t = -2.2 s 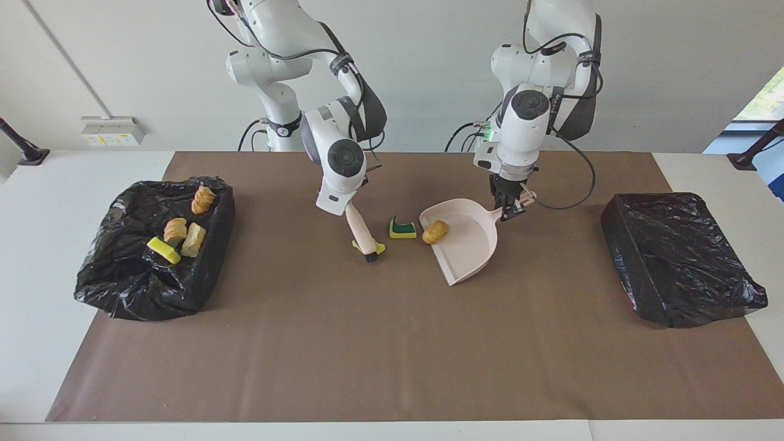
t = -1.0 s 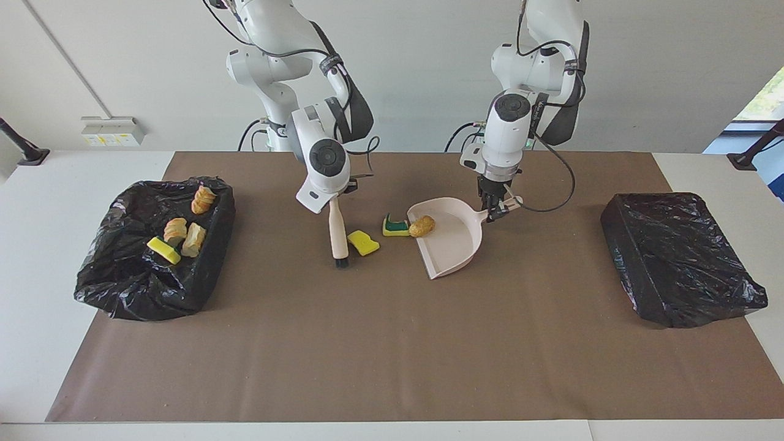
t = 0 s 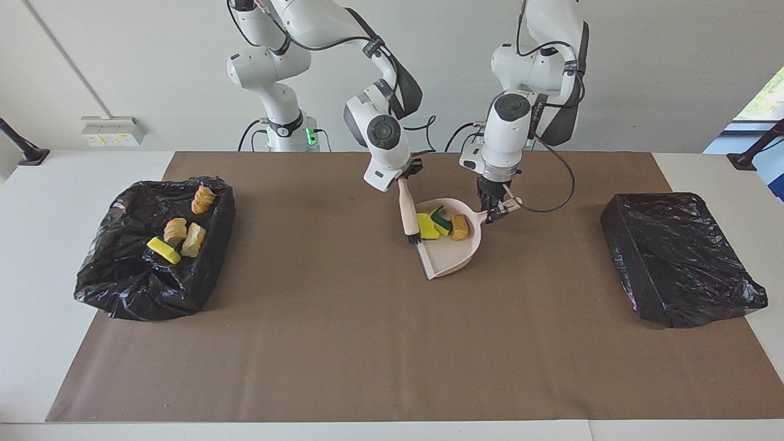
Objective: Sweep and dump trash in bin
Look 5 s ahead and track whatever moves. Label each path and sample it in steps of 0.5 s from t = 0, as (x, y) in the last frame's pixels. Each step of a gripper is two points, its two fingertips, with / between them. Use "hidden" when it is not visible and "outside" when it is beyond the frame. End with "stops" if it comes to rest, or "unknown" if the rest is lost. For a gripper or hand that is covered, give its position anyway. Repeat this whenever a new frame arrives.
wooden-handled brush: (408, 209) (382, 191) (368, 182) (382, 176) stops
pale pink dustpan: (448, 234) (448, 238) (461, 243) (532, 230) (631, 218) (718, 212) (739, 215) (744, 213) (747, 210) (710, 225) (638, 254)
yellow sponge piece: (428, 227) (423, 232) (432, 237) (500, 222) (597, 212) (677, 213) (698, 222) (690, 242) (689, 243) hidden (690, 243)
green and yellow sponge: (441, 221) (439, 224) (449, 230) (516, 215) (608, 201) (684, 200) (706, 204) (659, 211) (647, 212) stops
golden-brown bread piece: (458, 227) (460, 230) (473, 235) (545, 223) (638, 207) (718, 197) (744, 202) (692, 230) (652, 238) (644, 239) hidden
robot's left gripper: (484, 215)/(489, 223) (484, 216)/(488, 224) (500, 224)/(504, 233) (572, 215)/(577, 224) (675, 189)/(686, 197) (752, 172)/(766, 179) outside outside outside (757, 182)/(770, 191) (672, 207)/(686, 214)
robot's right gripper: (397, 179)/(405, 177) (364, 154)/(373, 154) (362, 149)/(371, 150) (384, 149)/(392, 150) (384, 151)/(392, 152) (383, 153)/(390, 153) (377, 156)/(391, 156) (346, 182)/(378, 183) (309, 190)/(346, 192) (234, 154)/(276, 159) (172, 137)/(213, 142)

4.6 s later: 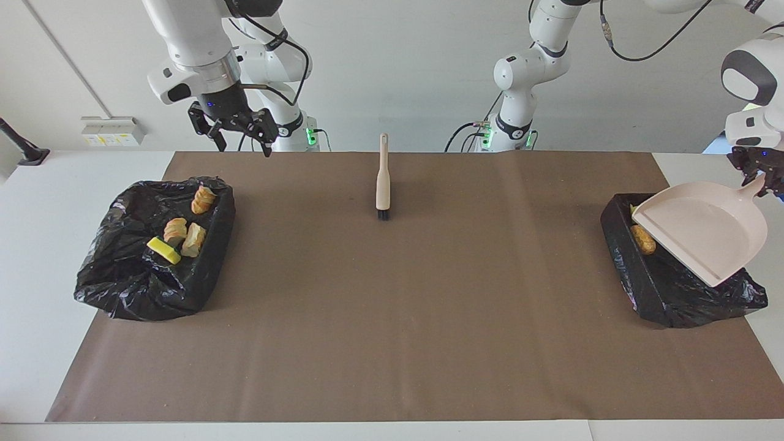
pale pink dustpan: (704, 228) (630, 258) (554, 270) (464, 280) (421, 287) (401, 291) (386, 295) stops
robot's left gripper: (749, 185)/(763, 193) (660, 210)/(674, 217) (569, 220)/(582, 225) (464, 231)/(477, 233) (415, 239)/(427, 240) (382, 250)/(393, 251) (376, 251)/(398, 251) (401, 247)/(437, 248) (481, 227)/(521, 228) (577, 168)/(623, 175) (610, 148)/(658, 155)
robot's right gripper: (225, 149)/(267, 154) (167, 137)/(209, 142) (160, 138)/(202, 140) (166, 137)/(208, 139) stops

